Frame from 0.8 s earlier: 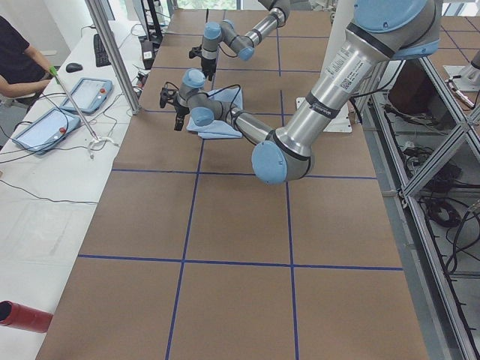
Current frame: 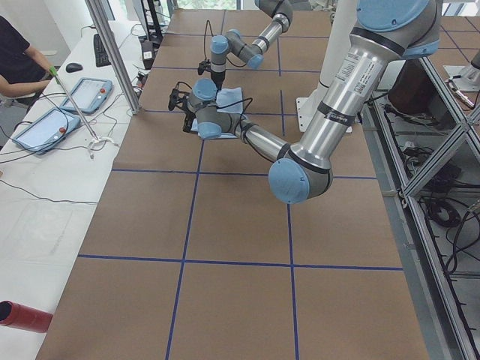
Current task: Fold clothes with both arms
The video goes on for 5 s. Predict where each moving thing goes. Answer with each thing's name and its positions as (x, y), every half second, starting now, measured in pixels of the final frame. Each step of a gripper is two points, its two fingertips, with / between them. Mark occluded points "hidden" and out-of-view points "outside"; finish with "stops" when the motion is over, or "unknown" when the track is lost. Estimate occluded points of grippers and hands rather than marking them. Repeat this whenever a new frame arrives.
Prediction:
robot's left gripper: (185, 129)/(189, 111) (187, 128)/(191, 111) (187, 128)/(192, 110) (188, 127)/(192, 109) (190, 123)/(195, 105) (192, 123)/(197, 105) (193, 117)/(198, 99) (194, 117)/(199, 99) (197, 123)/(202, 105) (170, 148)/(180, 131) (136, 185)/(154, 170)
robot's right gripper: (215, 101)/(220, 91) (218, 100)/(222, 89) (214, 97)/(218, 86) (210, 99)/(214, 88) (209, 101)/(212, 89) (208, 100)/(212, 89) (204, 95)/(208, 83) (202, 90)/(205, 78) (196, 77)/(200, 66) (199, 41)/(201, 31) (212, 15)/(213, 8)

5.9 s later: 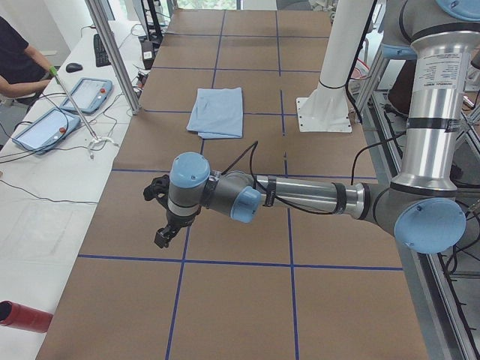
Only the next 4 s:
robot's left gripper: (166, 245)/(187, 226) (180, 270)/(197, 248) (183, 275)/(197, 251) (187, 272)/(200, 247) stops
robot's right gripper: (243, 1)/outside (251, 7)/(250, 2) (248, 8)/(249, 3) (241, 4)/outside (240, 7)/(241, 1) stops

